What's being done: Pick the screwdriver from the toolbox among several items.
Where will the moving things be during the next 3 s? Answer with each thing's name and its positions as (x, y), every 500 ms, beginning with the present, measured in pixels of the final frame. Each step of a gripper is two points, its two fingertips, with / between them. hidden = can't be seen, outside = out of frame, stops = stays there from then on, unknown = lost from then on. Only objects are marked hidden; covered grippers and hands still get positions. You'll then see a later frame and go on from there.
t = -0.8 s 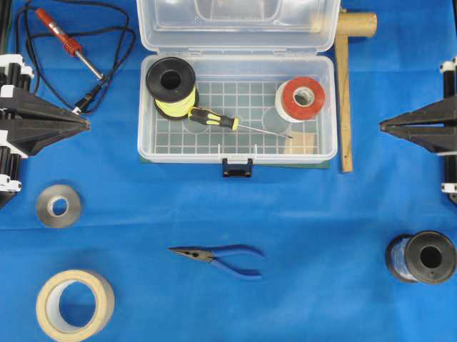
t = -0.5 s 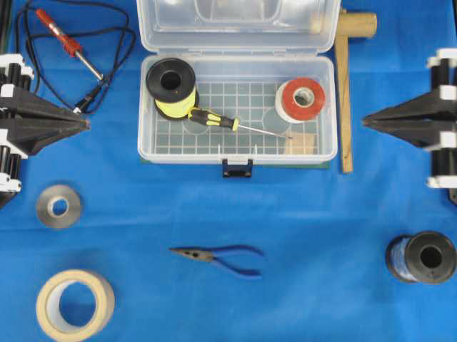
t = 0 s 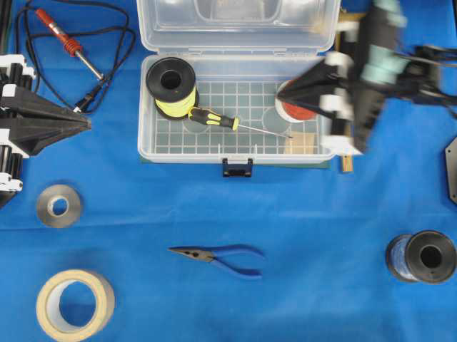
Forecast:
yellow and black screwdriver: (239, 124) (239, 124) (239, 120) (241, 116) (253, 126) hidden hidden
robot's left gripper: (83, 123)/(83, 128) (82, 123)/(81, 128) (81, 123)/(81, 128) (82, 123)/(82, 128) (77, 122)/(77, 127) (75, 121)/(74, 126) (73, 121)/(73, 126)
robot's right gripper: (283, 102)/(285, 92) (221, 108)/(233, 75) (215, 125)/(229, 96) (215, 122)/(223, 107) (233, 107)/(242, 89) (217, 216)/(224, 195) (207, 240)/(213, 222)

